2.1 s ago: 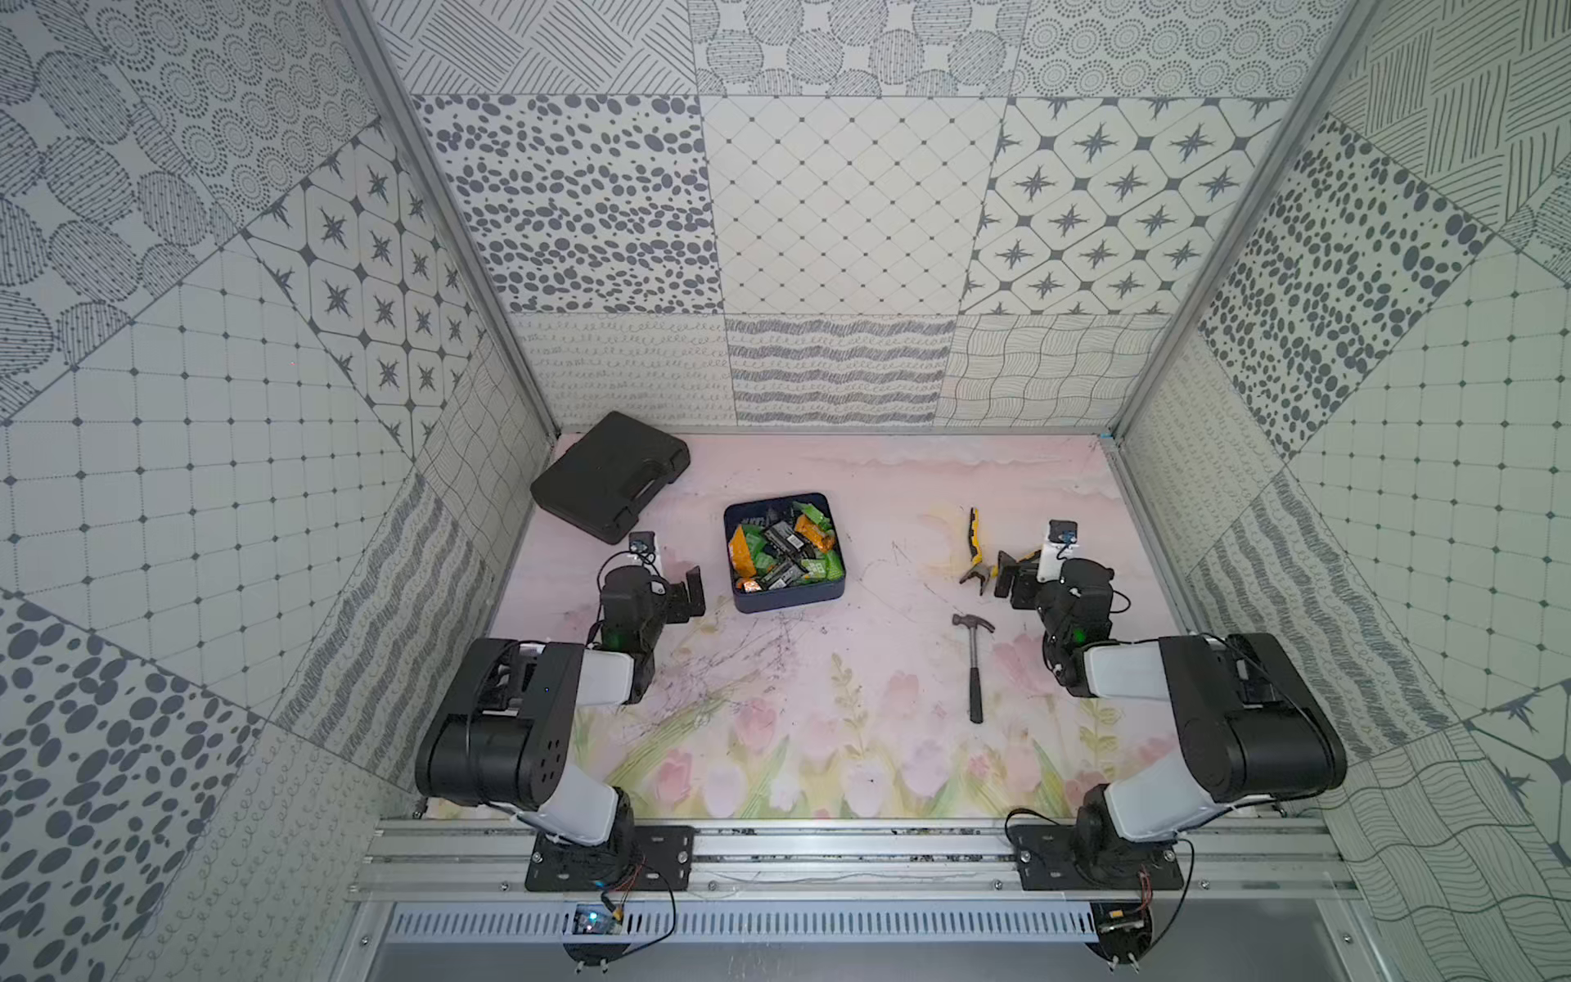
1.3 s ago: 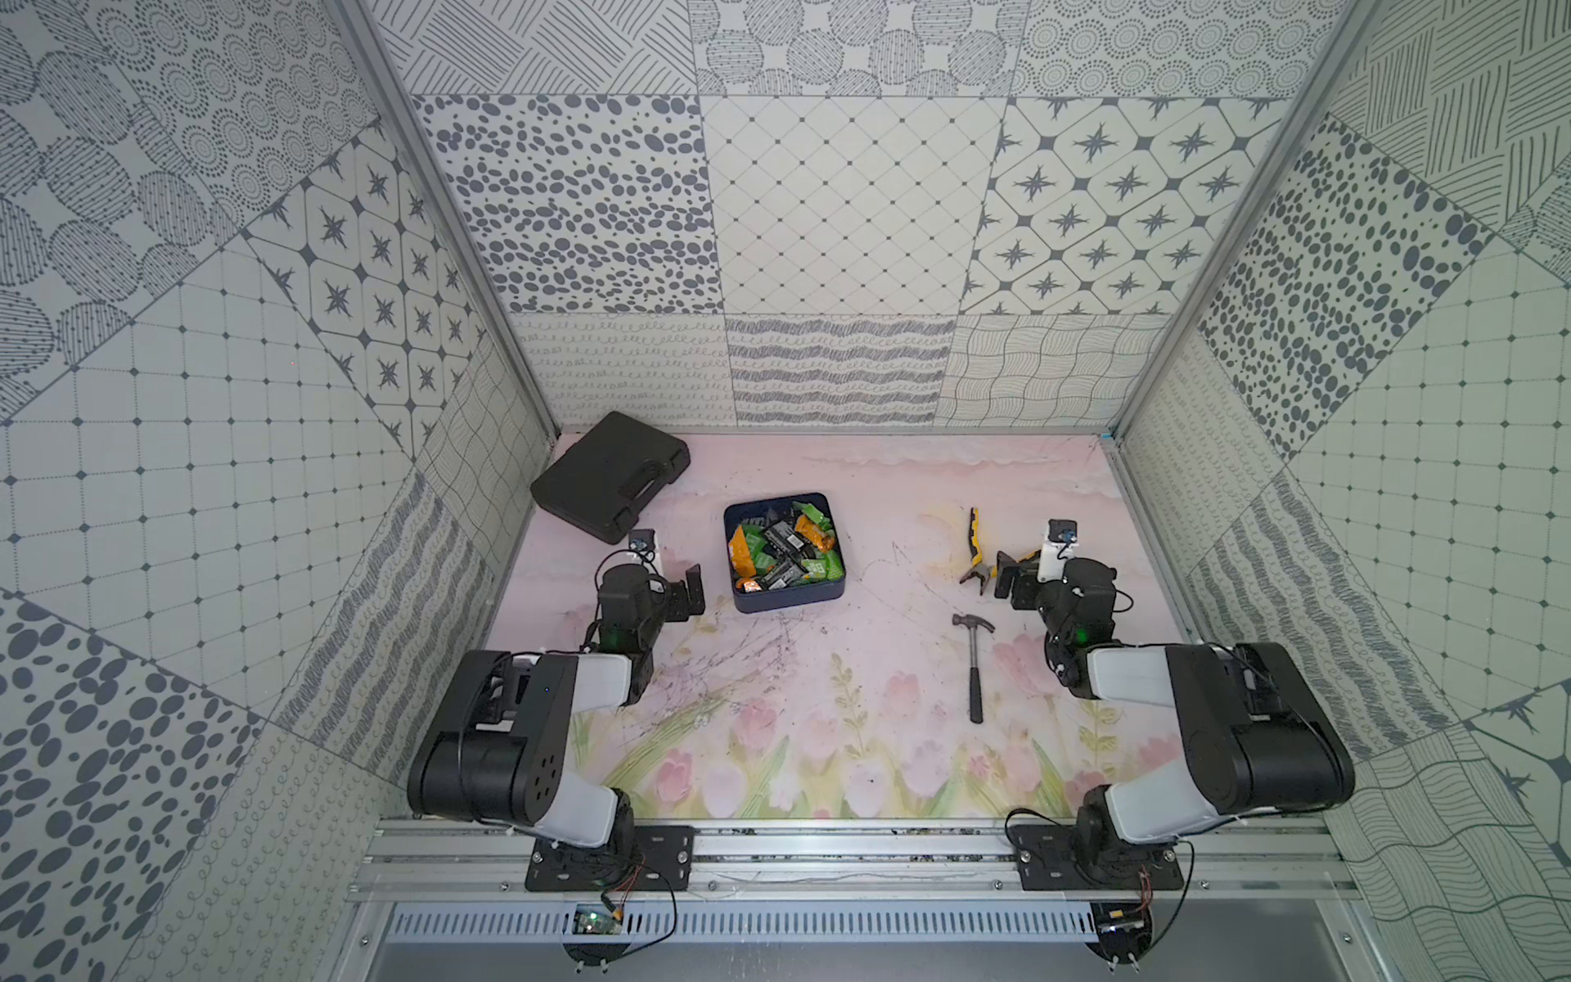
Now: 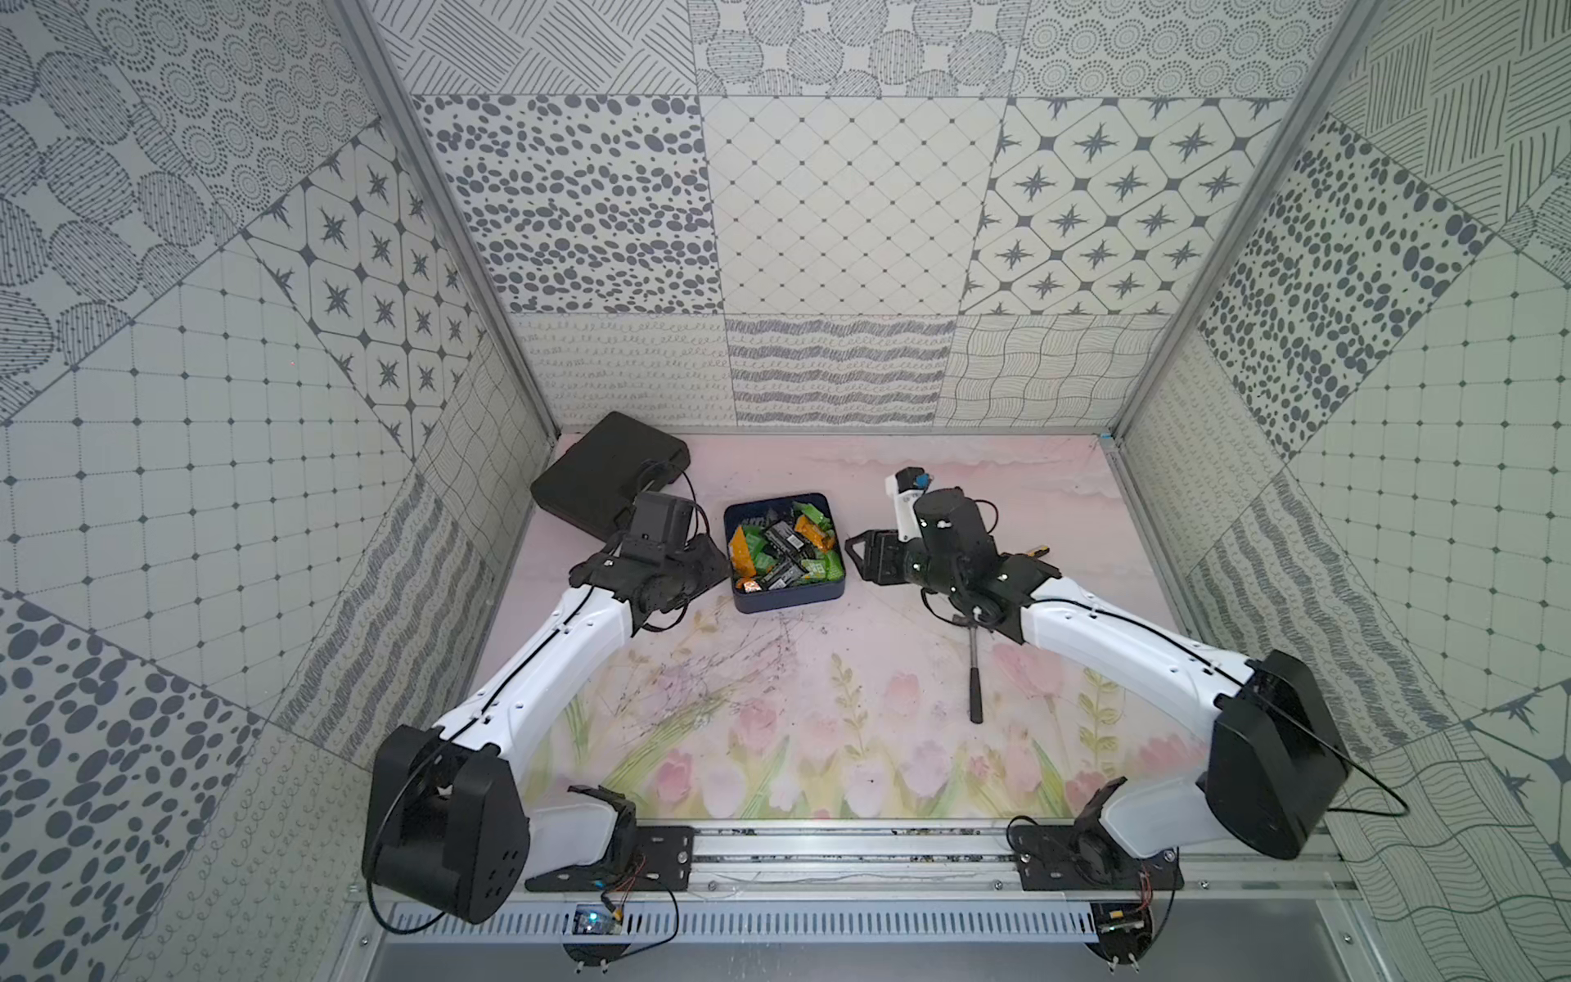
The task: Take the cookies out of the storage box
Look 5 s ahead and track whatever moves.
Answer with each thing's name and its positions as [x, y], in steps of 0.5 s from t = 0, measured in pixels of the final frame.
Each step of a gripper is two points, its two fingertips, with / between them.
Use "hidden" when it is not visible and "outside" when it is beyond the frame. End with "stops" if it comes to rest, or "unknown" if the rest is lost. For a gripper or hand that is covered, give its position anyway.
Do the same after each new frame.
orange cookie packet: [741, 555] [741, 555] [741, 554] [741, 552] [755, 551] [805, 555] hidden hidden [879, 651] stops
left gripper: [702, 550]/[729, 567] [673, 604]/[700, 624] [664, 616]/[694, 636] [662, 616]/[691, 636] [659, 617]/[689, 636] [655, 619]/[685, 638] [673, 599]/[700, 616] [697, 577]/[722, 597] [742, 546]/[766, 564] [774, 533]/[798, 544] [778, 542]/[800, 547]
right gripper: [847, 543]/[862, 562] [768, 538]/[773, 565] [746, 538]/[754, 564] [741, 542]/[749, 561] [758, 546]/[763, 559] [808, 550]/[813, 565] [840, 616]/[849, 626] [827, 626]/[842, 638] [868, 609]/[877, 631] [888, 606]/[895, 631] [891, 606]/[898, 631]

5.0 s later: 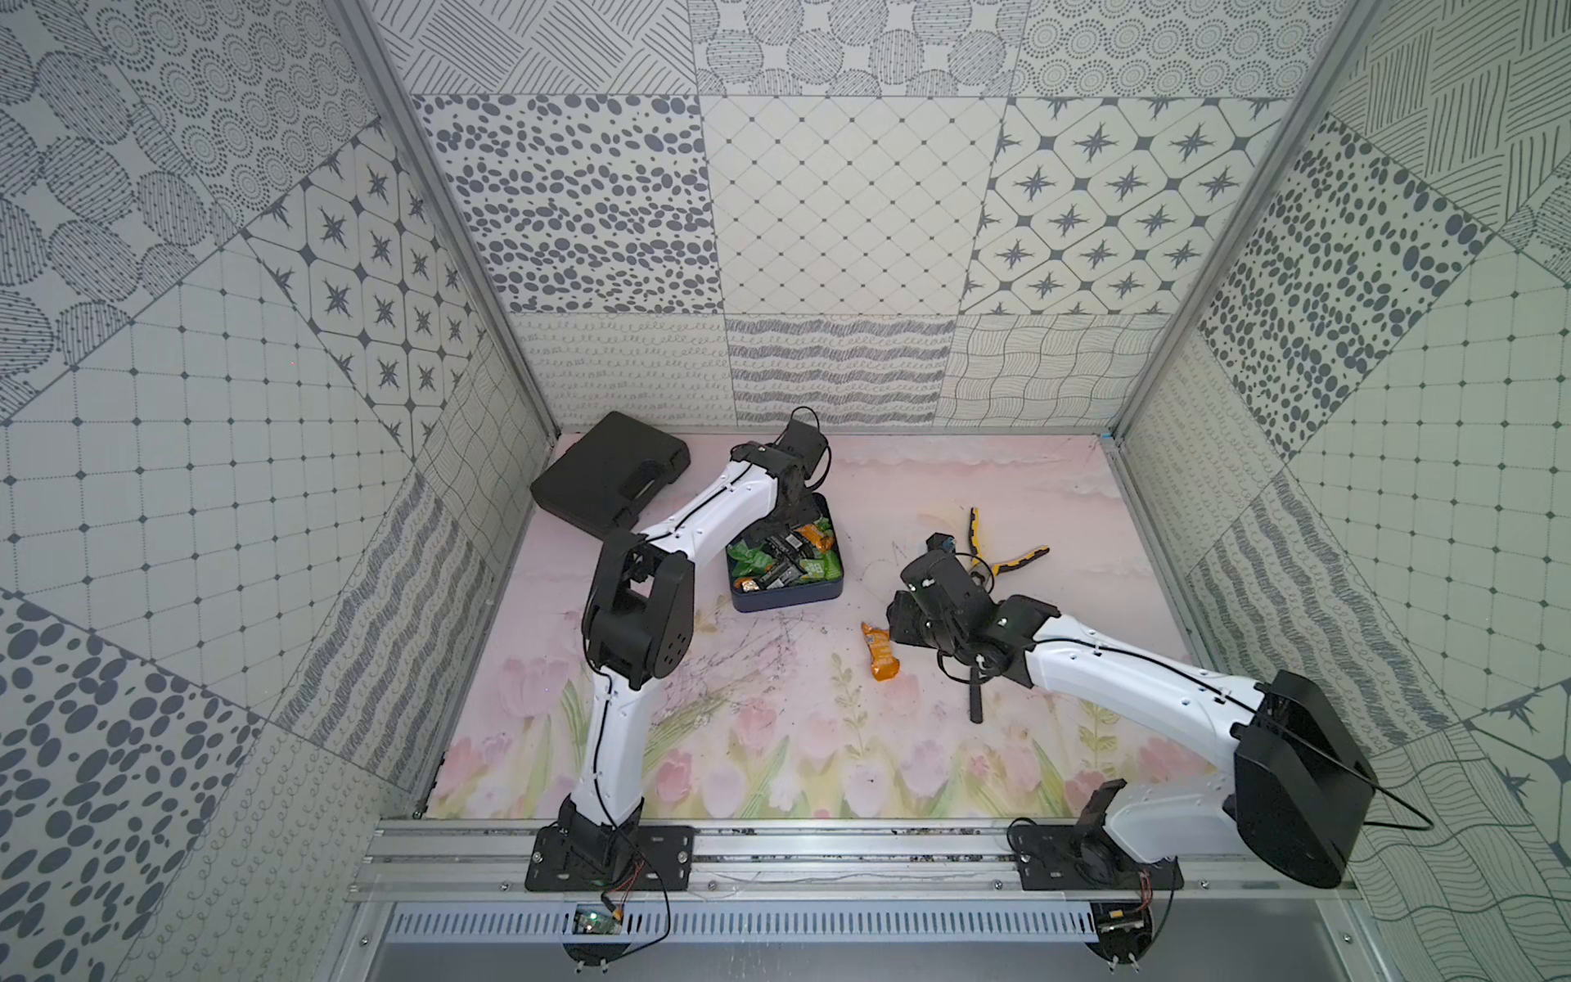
black cookie packet: [778, 570] [778, 570] [776, 567] [778, 557] [779, 572] [803, 638] [830, 678] [840, 667] stops
left gripper: [778, 543]/[800, 547] [778, 550]/[798, 555] [780, 553]/[792, 558] [777, 546]/[790, 550] [775, 566]/[790, 569] [796, 638]/[812, 639] [821, 681]/[840, 681] [819, 664]/[846, 663] [769, 617]/[798, 617] [687, 611]/[712, 621] [668, 619]/[693, 632]
right gripper: [891, 606]/[898, 631] [886, 609]/[893, 633] [878, 609]/[886, 633] [878, 609]/[885, 634] [888, 614]/[895, 638] [908, 627]/[915, 652] [923, 638]/[931, 662] [919, 628]/[927, 655] [874, 597]/[888, 627] [788, 584]/[813, 606] [759, 573]/[781, 592]

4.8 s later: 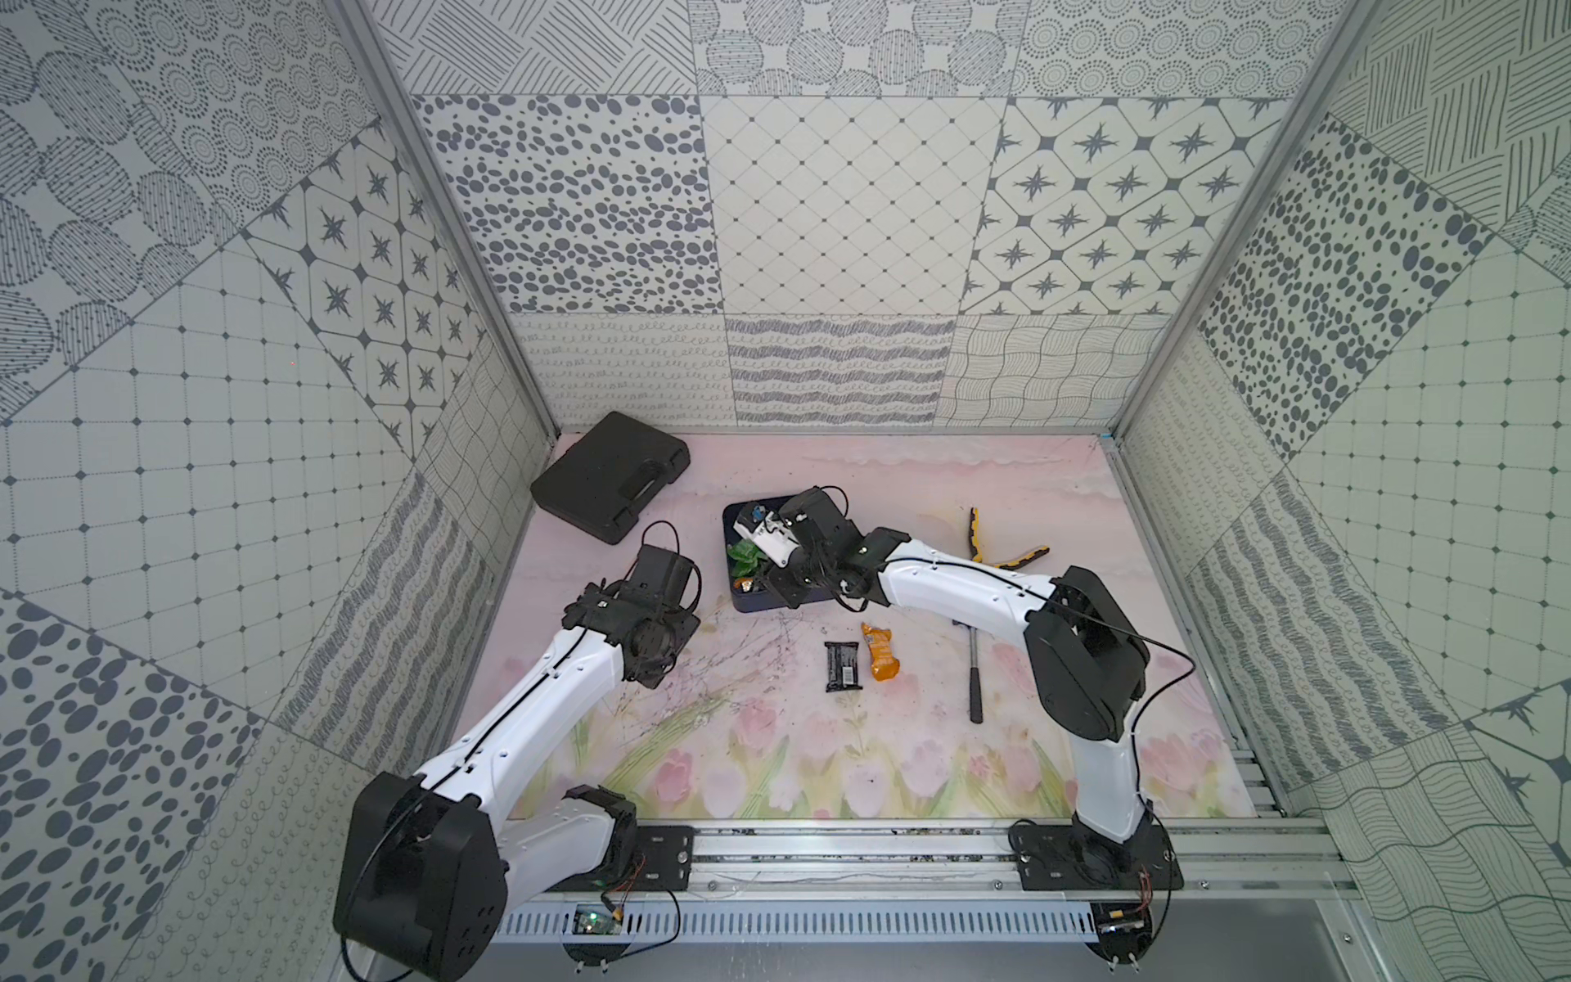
black cookie packet: [763, 574] [765, 573] [766, 571] [770, 561] [778, 601] [791, 655] [799, 673] stops
left gripper: [670, 619]/[695, 631] [665, 620]/[689, 634] [660, 621]/[685, 636] [659, 621]/[684, 637] [659, 624]/[685, 641] [656, 626]/[683, 643] [655, 623]/[682, 640] [679, 604]/[707, 617] [719, 575]/[748, 581] [754, 550]/[783, 551] [757, 541]/[784, 551]
right gripper: [761, 574]/[783, 597] [756, 571]/[778, 584] [756, 568]/[775, 577] [762, 557]/[777, 563] [772, 593]/[786, 598] [783, 643]/[798, 648] [788, 657]/[807, 662] [805, 640]/[824, 653] [834, 609]/[848, 637] [857, 584]/[867, 624] [859, 584]/[868, 624]

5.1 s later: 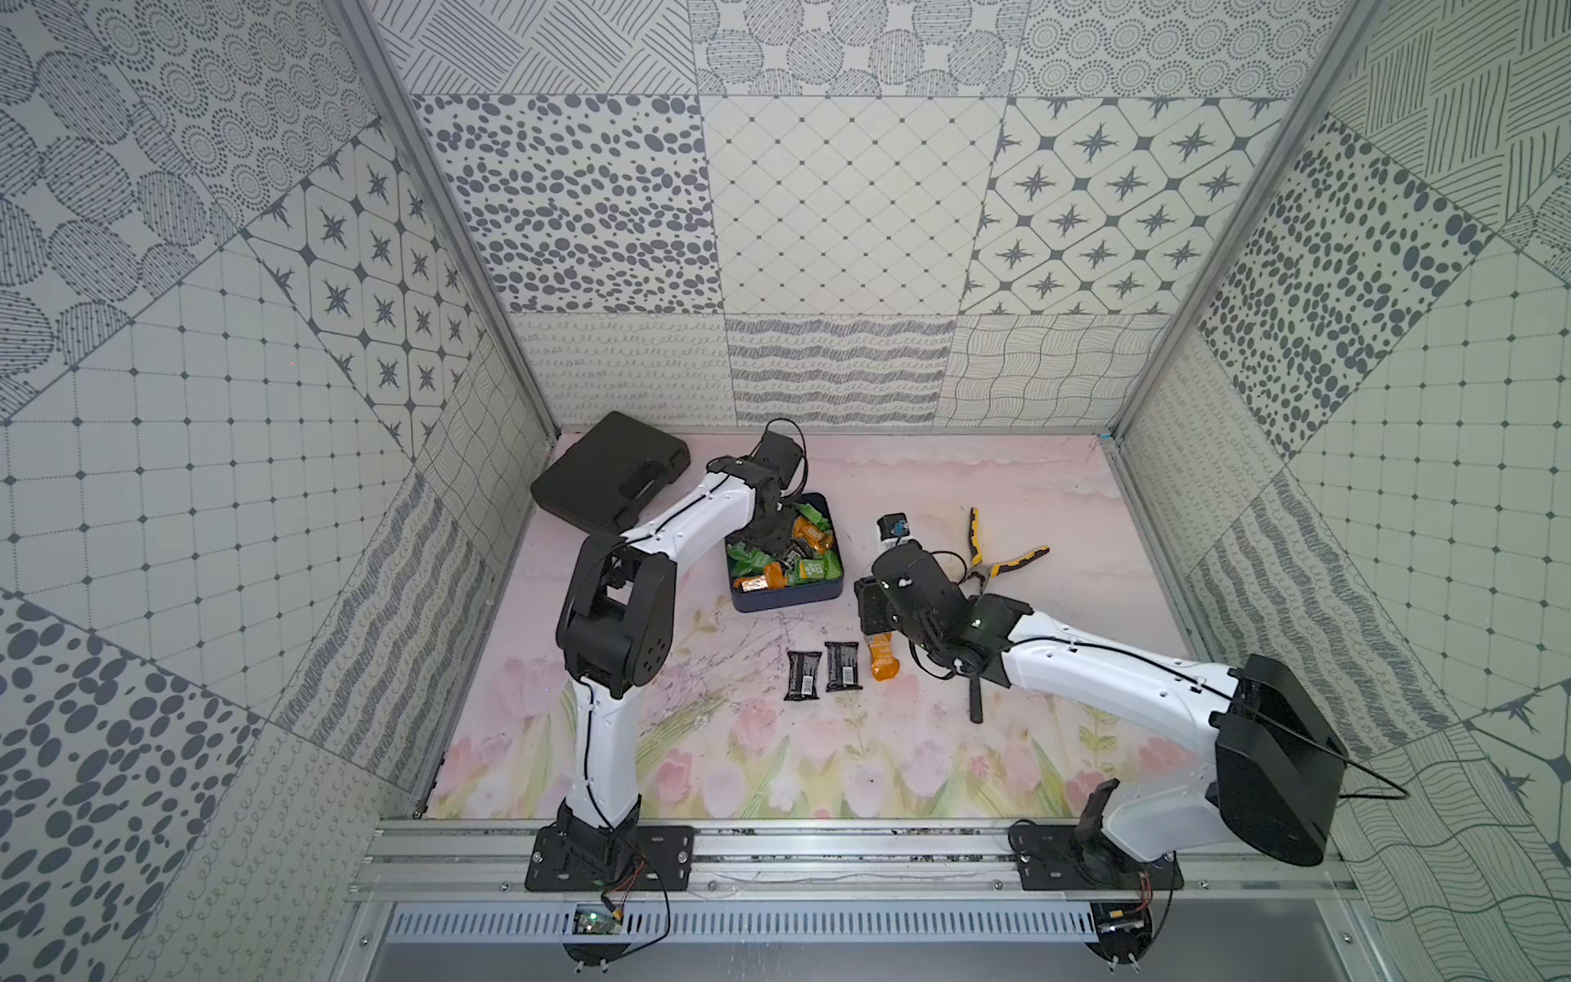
green cookie packet: [751, 538] [751, 538] [749, 538] [745, 532] [741, 525] [737, 607] [744, 677] [753, 685] stops
left gripper: [756, 540]/[783, 552] [754, 540]/[778, 552] [756, 540]/[768, 547] [751, 533]/[765, 539] [746, 525]/[761, 530] [736, 609]/[751, 612] [742, 677]/[757, 678] [744, 685]/[768, 688] [725, 642]/[755, 641] [684, 604]/[709, 616] [681, 604]/[705, 618]
right gripper: [859, 584]/[869, 624] [862, 584]/[869, 624] [864, 584]/[871, 624] [866, 586]/[874, 625] [869, 587]/[876, 626] [873, 591]/[880, 630] [878, 600]/[885, 639] [885, 605]/[893, 644] [868, 595]/[881, 635] [819, 570]/[831, 601] [791, 553]/[807, 577]

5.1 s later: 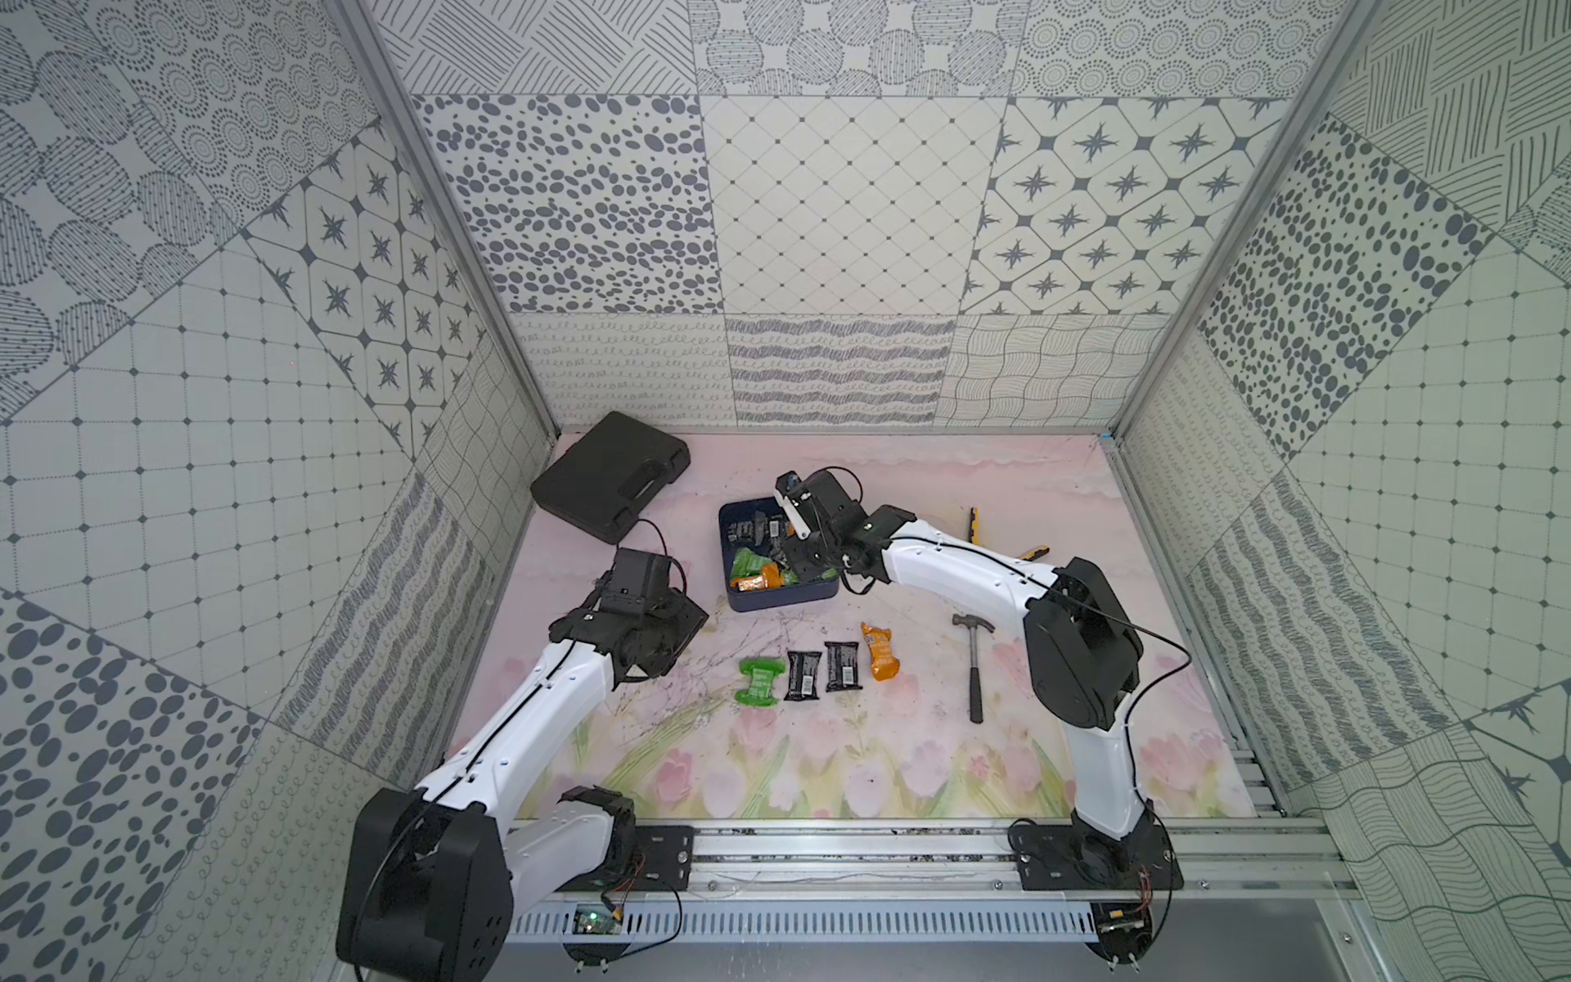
orange cookie packet: [761, 577] [761, 577] [761, 577] [761, 577] [763, 576] [769, 570] [835, 583] [911, 624] [932, 647] stops
left gripper: [680, 604]/[704, 619] [691, 591]/[714, 606] [705, 584]/[724, 598] [713, 583]/[731, 596] [713, 575]/[731, 588] [699, 558]/[719, 574] [704, 550]/[724, 568] [727, 550]/[748, 568] [746, 553]/[770, 564] [758, 555]/[787, 554] [755, 543]/[784, 539]
right gripper: [785, 550]/[803, 572] [772, 561]/[791, 577] [771, 562]/[787, 577] [770, 564]/[784, 577] [771, 566]/[782, 576] [782, 561]/[791, 571] [849, 577]/[857, 589] [921, 620]/[928, 632] [934, 620]/[944, 635] [927, 580]/[943, 601] [931, 552]/[945, 574]

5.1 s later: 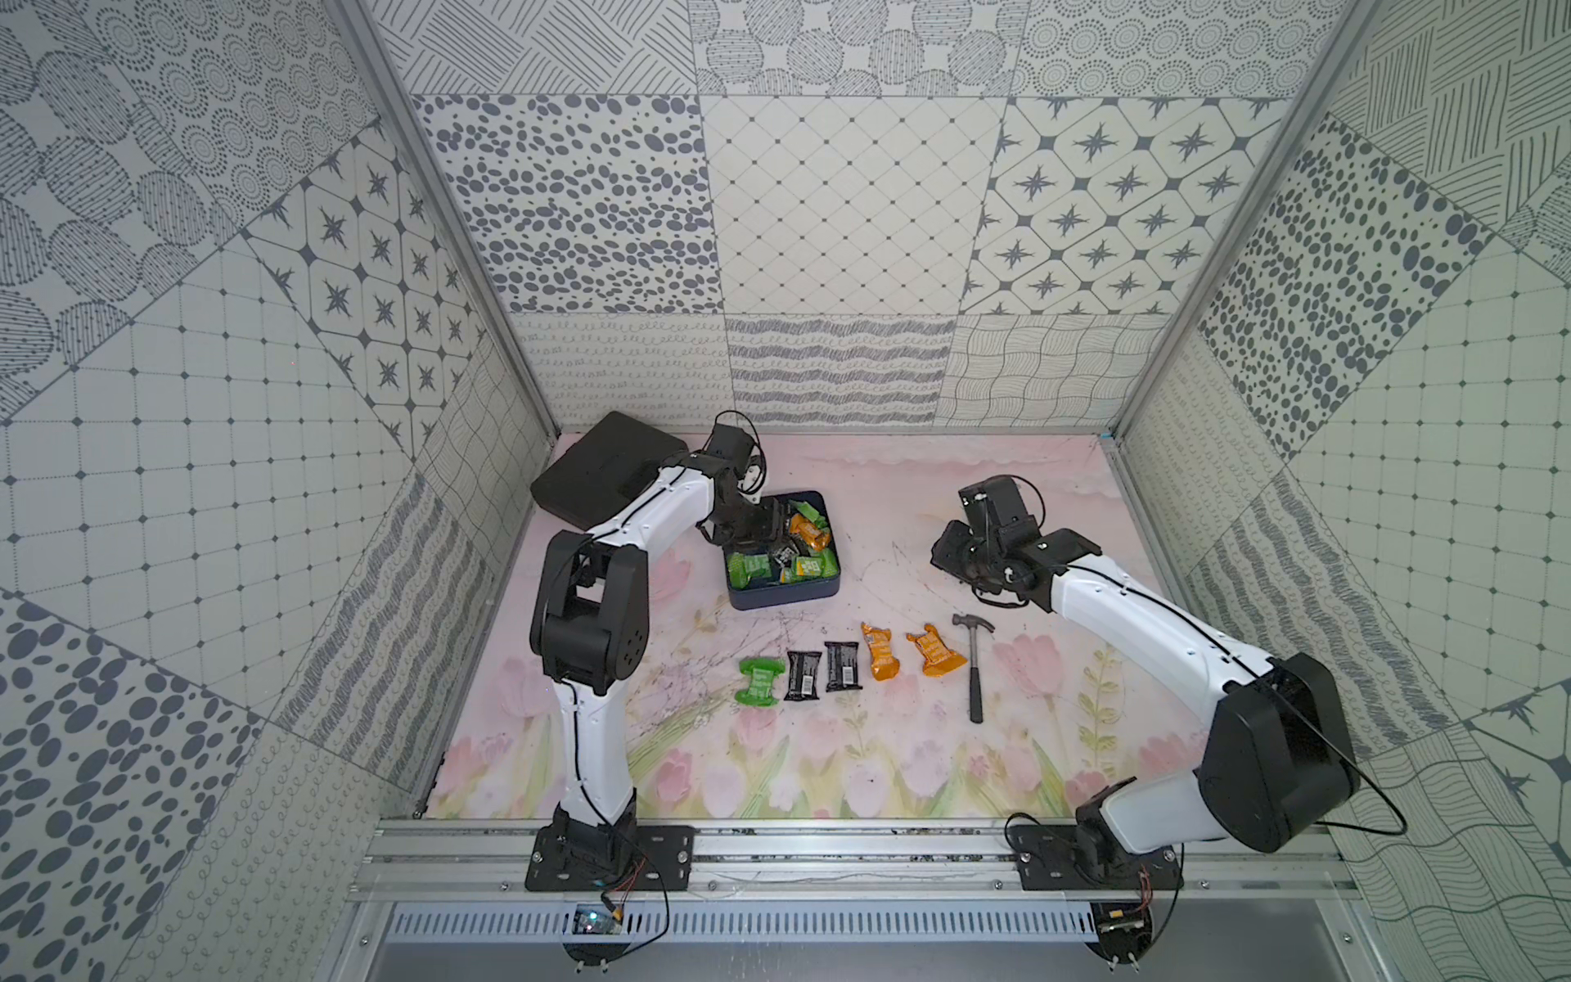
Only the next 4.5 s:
left gripper: [754, 540]/[783, 535] [757, 543]/[785, 540] [759, 546]/[784, 543] [762, 547]/[784, 543] [767, 547]/[791, 545] [779, 555]/[809, 553] [783, 560]/[813, 559] [787, 562]/[811, 562] [786, 558]/[804, 558] [770, 557]/[787, 557]

